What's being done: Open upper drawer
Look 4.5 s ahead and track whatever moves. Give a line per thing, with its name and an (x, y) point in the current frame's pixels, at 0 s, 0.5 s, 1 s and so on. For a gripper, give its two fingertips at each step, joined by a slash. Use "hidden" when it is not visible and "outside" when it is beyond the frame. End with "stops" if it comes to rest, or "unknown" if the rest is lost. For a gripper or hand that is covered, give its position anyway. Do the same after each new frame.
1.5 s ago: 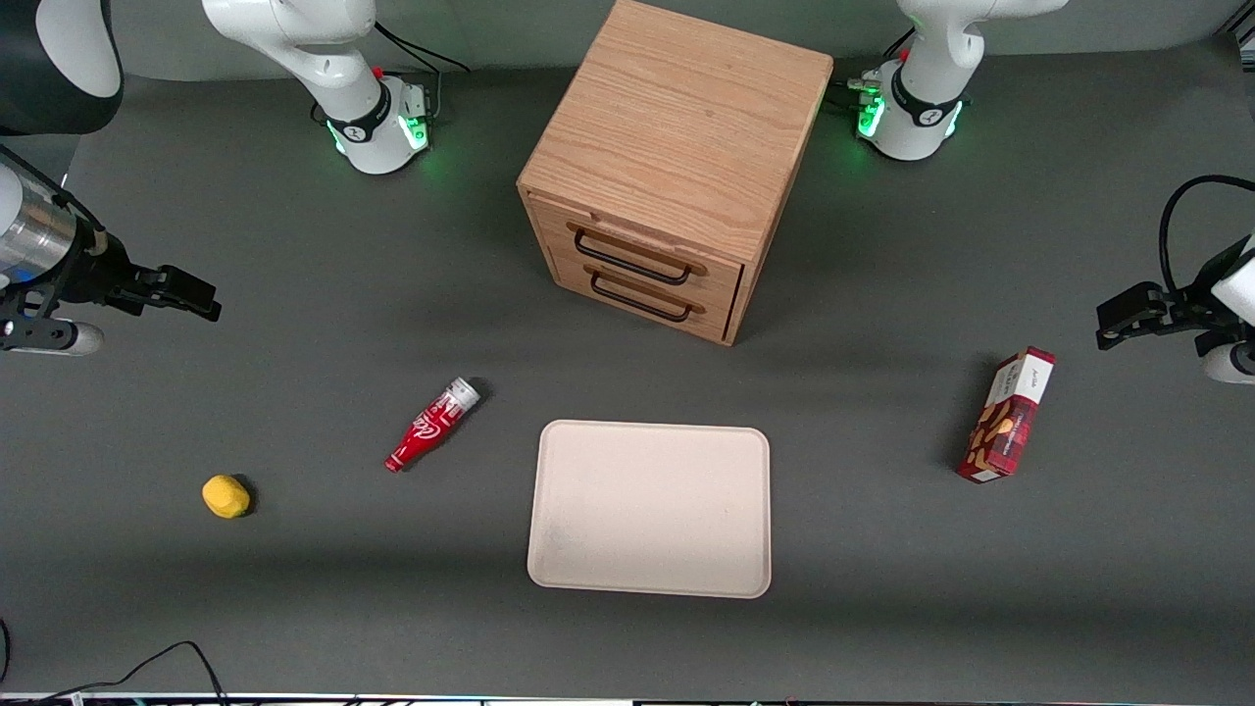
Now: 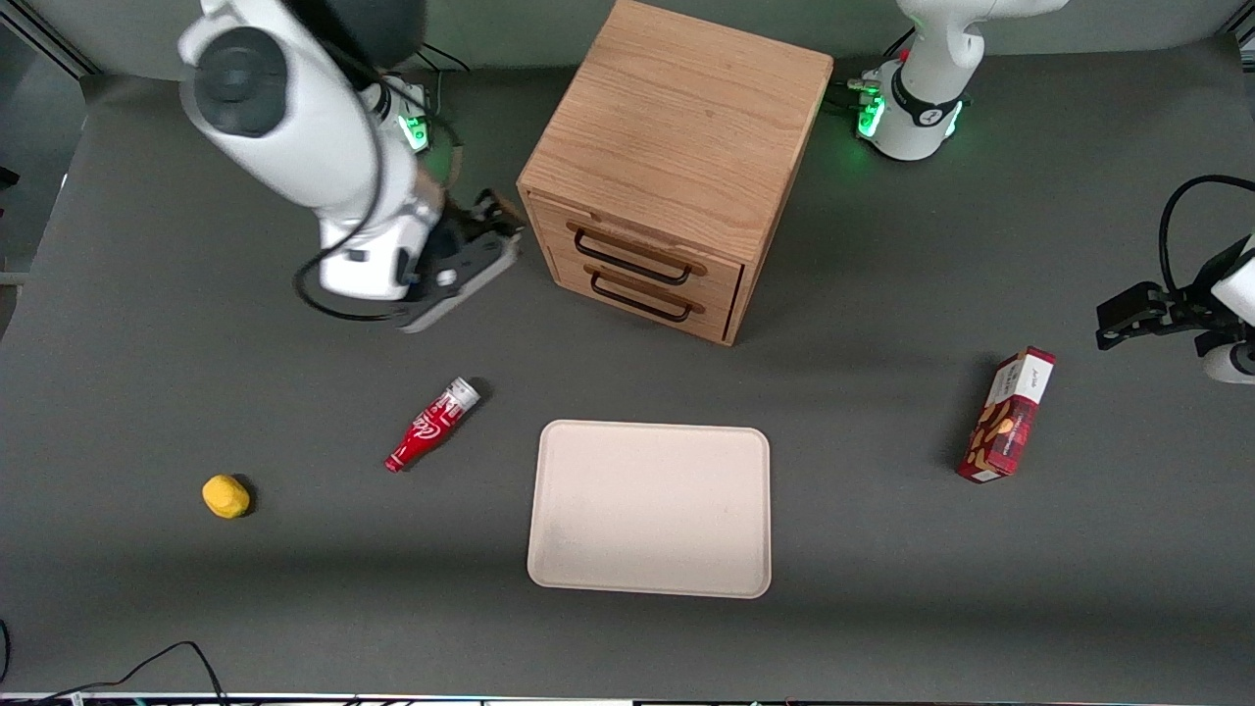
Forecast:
wooden upper drawer with black handle: (661, 178) (661, 178) (661, 178) (661, 178) (657, 190) (644, 225) (625, 275) (609, 314) (607, 320) (604, 326)
gripper: (451, 297)/(511, 253) (553, 286)/(598, 234) (580, 297)/(618, 246) (593, 305)/(629, 254) (598, 322)/(632, 271) (566, 367)/(600, 315) (529, 428)/(568, 377) (503, 466)/(543, 415) (505, 471)/(546, 418) (454, 475)/(499, 420)

